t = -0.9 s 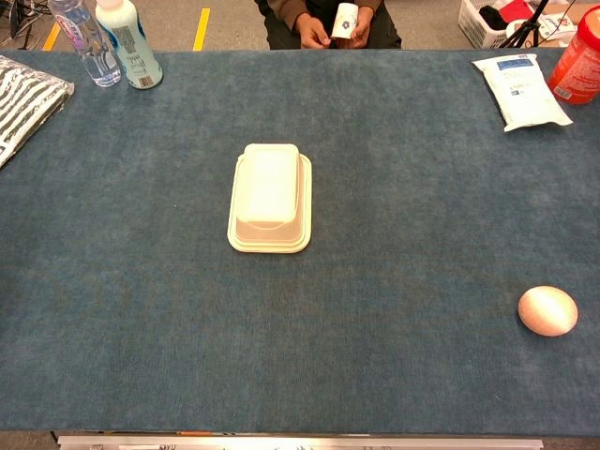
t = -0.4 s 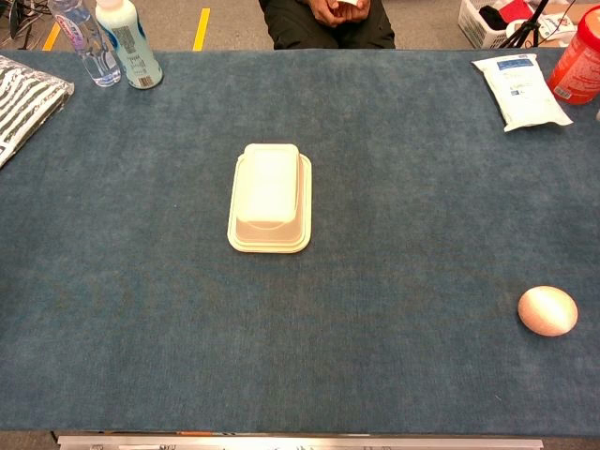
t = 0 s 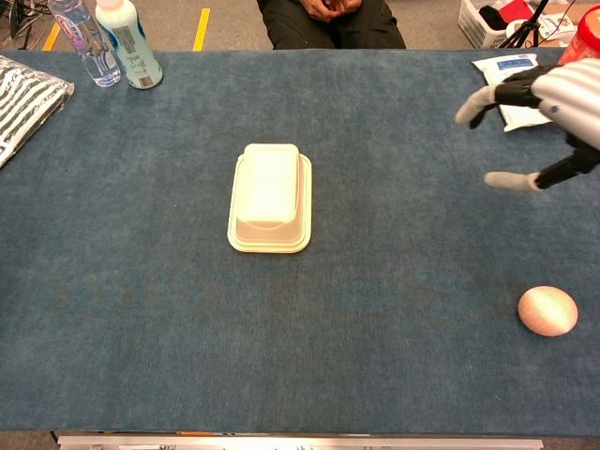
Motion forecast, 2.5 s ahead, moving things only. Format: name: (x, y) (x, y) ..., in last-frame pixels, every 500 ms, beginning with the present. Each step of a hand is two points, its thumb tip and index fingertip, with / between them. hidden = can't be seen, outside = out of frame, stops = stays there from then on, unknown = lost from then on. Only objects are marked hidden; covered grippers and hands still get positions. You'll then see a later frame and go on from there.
silver robot hand: (486, 178)/(457, 121) (343, 191)/(307, 150) (305, 205)/(267, 165) (292, 214)/(256, 176) (291, 212)/(253, 173) (289, 203)/(251, 162)
human hand on the left: (331, 7)/(339, 13) (342, 10)/(349, 21) (337, 12)/(342, 20) stops
human hand on the right: (341, 3)/(337, 10) (353, 2)/(346, 10) (352, 2)/(352, 10) (362, 2)/(357, 13) stops

